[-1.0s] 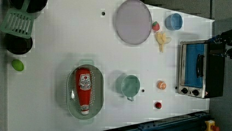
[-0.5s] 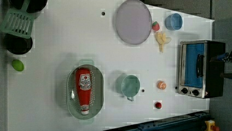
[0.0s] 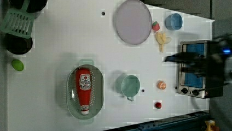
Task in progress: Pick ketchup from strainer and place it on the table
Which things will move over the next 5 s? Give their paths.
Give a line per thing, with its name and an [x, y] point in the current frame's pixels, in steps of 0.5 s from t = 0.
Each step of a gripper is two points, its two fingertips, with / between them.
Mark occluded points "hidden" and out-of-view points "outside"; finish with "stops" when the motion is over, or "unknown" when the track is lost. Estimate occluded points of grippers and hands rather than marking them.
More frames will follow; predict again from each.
red ketchup bottle: [84, 89] [84, 89] [84, 89] [84, 89] [84, 91] [85, 92] [96, 95] [115, 89] [145, 71] [172, 60] [170, 68]
black robot gripper: [164, 60]/[180, 70] [106, 91]/[120, 94] [90, 88]/[101, 91] [82, 80]/[92, 82] [76, 79]/[86, 80] [77, 80]/[85, 81] [88, 82]/[97, 83] [106, 73]/[118, 74] [139, 55]/[151, 58] [170, 45]/[181, 52] [169, 55]/[179, 62]

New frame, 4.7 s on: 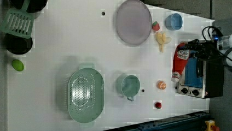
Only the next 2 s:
red ketchup bottle: [180, 61] [163, 73] [155, 71] [147, 68] [141, 67]
black robot gripper: [180, 47]/[190, 55] [163, 60]/[172, 66] [178, 53]/[186, 62] [194, 45]/[201, 57] [207, 39]/[213, 53]

